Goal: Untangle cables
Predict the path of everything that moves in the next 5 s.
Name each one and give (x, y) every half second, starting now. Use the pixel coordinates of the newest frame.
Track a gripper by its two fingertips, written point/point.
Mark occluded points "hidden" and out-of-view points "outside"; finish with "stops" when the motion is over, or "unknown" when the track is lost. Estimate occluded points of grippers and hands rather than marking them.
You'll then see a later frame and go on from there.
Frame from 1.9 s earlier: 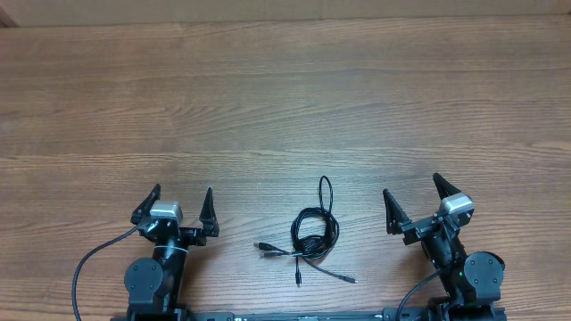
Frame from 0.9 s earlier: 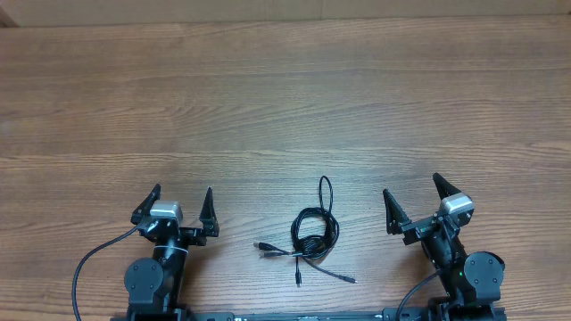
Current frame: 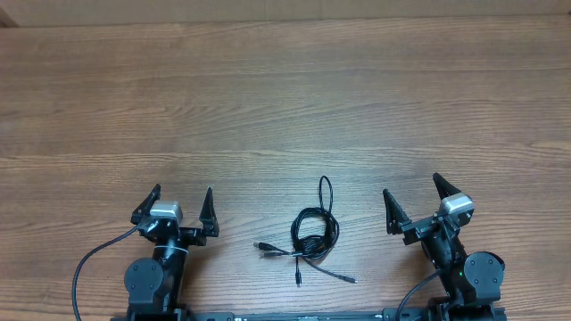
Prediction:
robot's left gripper: (161, 186)/(208, 189) (161, 186)/(208, 189) (163, 186)/(210, 190) (173, 186)/(221, 198) (199, 158)/(240, 177) (253, 163)/(281, 194) (279, 162)/(303, 196) (289, 187)/(309, 215) (292, 200)/(309, 225) (297, 209)/(312, 229) (304, 215)/(311, 223)

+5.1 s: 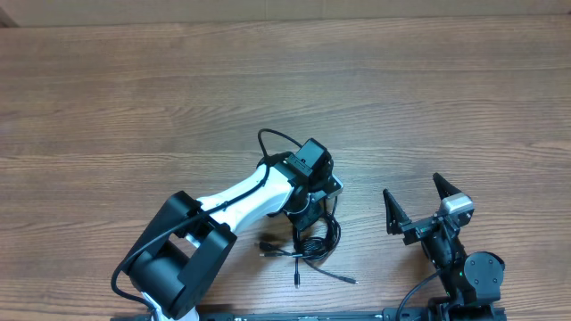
tangled black cables: (313, 238) (313, 227) (340, 150) (351, 132) (379, 132) (391, 133) (396, 134) (417, 145) (361, 125) (365, 156) (369, 165)
robot's left gripper: (306, 216)/(309, 220) (305, 202)/(305, 202) (322, 131)/(322, 131) (327, 116)/(327, 116) (358, 116)/(358, 116) (372, 118)/(372, 119) (377, 119)/(377, 119) (395, 130)/(395, 130) (346, 112)/(346, 112) (351, 136)/(351, 137) (363, 149)/(363, 149)
robot's right gripper: (388, 190)/(433, 174) (388, 190)/(433, 174) (388, 190)/(433, 174) (388, 190)/(433, 174) (394, 188)/(435, 175) (421, 190)/(466, 187) (421, 167)/(469, 172) (420, 168)/(469, 169) (431, 158)/(482, 162) (393, 172)/(435, 147) (375, 175)/(376, 173)

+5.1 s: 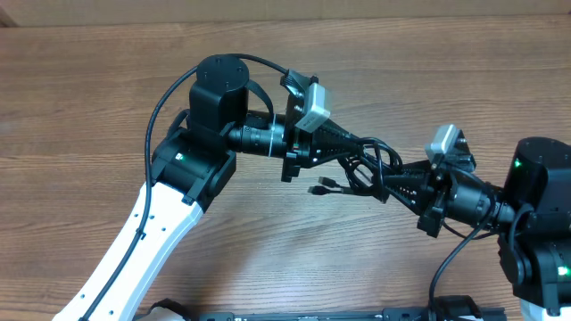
tangled black cables: (369, 167) (380, 140) (368, 143) (361, 135) (348, 115) (346, 115) (362, 124) (363, 123) (363, 122) (365, 124) (373, 137)
robot's left gripper: (363, 148)/(363, 148) (340, 105)/(351, 156) (348, 101)/(359, 151) (352, 119)/(352, 121) (330, 99)/(331, 100) (331, 100)/(332, 101) (350, 111)/(351, 112) (352, 113)/(352, 114) (347, 109)/(348, 111) (348, 112)/(348, 113) (367, 132)/(367, 133)
robot's right gripper: (376, 174)/(376, 173) (387, 144)/(388, 143) (375, 161)/(375, 161) (371, 157)/(405, 126) (388, 133)/(432, 115) (383, 136)/(423, 114) (380, 135)/(418, 114) (383, 134)/(413, 115) (382, 135)/(415, 115) (387, 129)/(423, 112) (395, 122)/(419, 110)

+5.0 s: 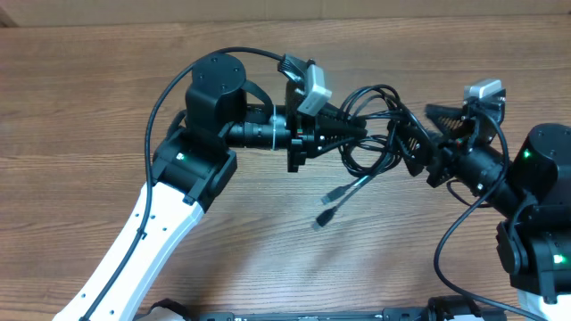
tangled black cables: (372, 137) (387, 133) (399, 143) (396, 136) (376, 99) (368, 87) (381, 117) (374, 106) (375, 122) (375, 140) (378, 156)
robot's left gripper: (366, 131)/(366, 132) (374, 141)/(374, 142) (373, 158)/(372, 159) (364, 174)/(364, 175) (361, 106)/(361, 106) (349, 83)/(349, 83) (366, 127)/(366, 128) (358, 107)/(358, 107) (358, 140)/(358, 140) (359, 146)/(359, 146) (359, 147)/(359, 148)
robot's right gripper: (393, 123)/(422, 108) (416, 107)/(419, 107) (459, 74)/(462, 74) (470, 87)/(532, 103) (396, 142)/(443, 140) (366, 155)/(398, 140) (389, 124)/(430, 123) (391, 145)/(434, 138) (418, 116)/(478, 96) (416, 129)/(473, 111) (387, 158)/(432, 120)

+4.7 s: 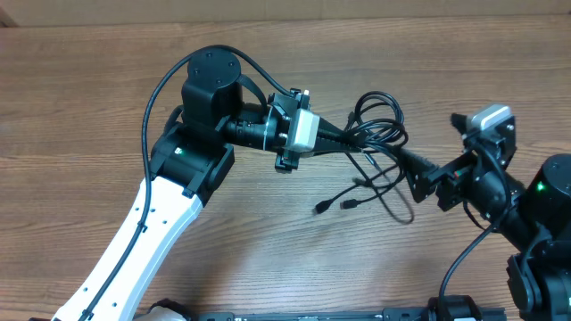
tangled black cables: (376, 149) (380, 163) (391, 178) (409, 151) (410, 137) (404, 136) (403, 136) (421, 134) (406, 124) (359, 110) (296, 95)
robot's left gripper: (359, 146)/(359, 146) (364, 154)/(364, 154) (379, 173)/(378, 177) (365, 103)/(371, 161) (369, 114)/(383, 160) (390, 131)/(415, 159) (406, 135)/(406, 135) (379, 123)/(379, 124) (335, 100)/(334, 100) (267, 51)/(267, 52) (242, 37)/(242, 37)
robot's right gripper: (396, 148)/(445, 118) (384, 158)/(429, 115) (398, 138)/(398, 138) (440, 110)/(440, 110) (440, 107)/(440, 107) (433, 109)/(433, 109) (434, 110)/(434, 110) (481, 127)/(481, 127) (489, 148)/(489, 148) (495, 151)/(495, 151) (502, 157)/(502, 157)

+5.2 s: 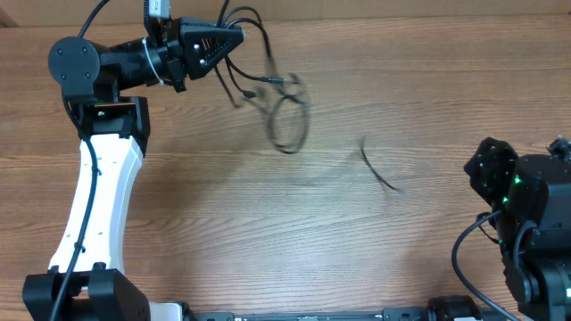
tangled black cables: (271, 89) (292, 117) (304, 137) (300, 159) (287, 186) stops
robot's left gripper: (241, 35)/(241, 35) (283, 49)/(283, 49) (300, 50)/(300, 50) (294, 89)/(305, 92) (223, 129)/(263, 124) (200, 133)/(244, 130) (200, 130)/(244, 129) (186, 128)/(232, 127) (181, 126)/(228, 126) stops
robot's right gripper: (486, 143)/(516, 175) (420, 137)/(466, 152) (406, 134)/(450, 146) (405, 134)/(450, 145) (403, 140)/(448, 150) (363, 191)/(400, 190) (334, 218)/(359, 193) (327, 210)/(346, 183) (325, 221)/(339, 194) (318, 222)/(318, 222) (336, 191)/(336, 191)

